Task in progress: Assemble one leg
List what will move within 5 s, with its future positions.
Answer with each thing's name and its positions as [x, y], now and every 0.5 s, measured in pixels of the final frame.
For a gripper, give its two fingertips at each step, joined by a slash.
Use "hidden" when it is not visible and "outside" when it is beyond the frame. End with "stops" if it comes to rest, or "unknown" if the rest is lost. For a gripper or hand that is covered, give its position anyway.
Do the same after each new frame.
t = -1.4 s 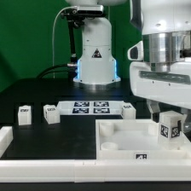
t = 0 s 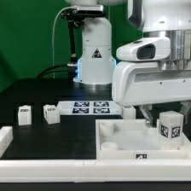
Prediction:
white table leg with markers: [170, 131] [170, 131] [170, 130] [170, 130] [170, 130] [170, 131] [170, 131] [169, 131] [165, 130] [159, 130] [153, 129]
white square tabletop: [140, 139] [140, 139] [140, 139] [140, 139] [140, 139] [140, 139] [140, 139] [138, 139] [134, 138] [129, 138] [125, 137]
gripper: [154, 126]/[179, 123] [159, 125]/[175, 125] [164, 124]/[179, 126] [170, 123]/[178, 127] [163, 122]/[185, 128] [154, 123]/[189, 126] [152, 125]/[187, 124] [161, 125]/[177, 125] [159, 124]/[176, 126] [145, 121]/[158, 126] [137, 119]/[165, 128]

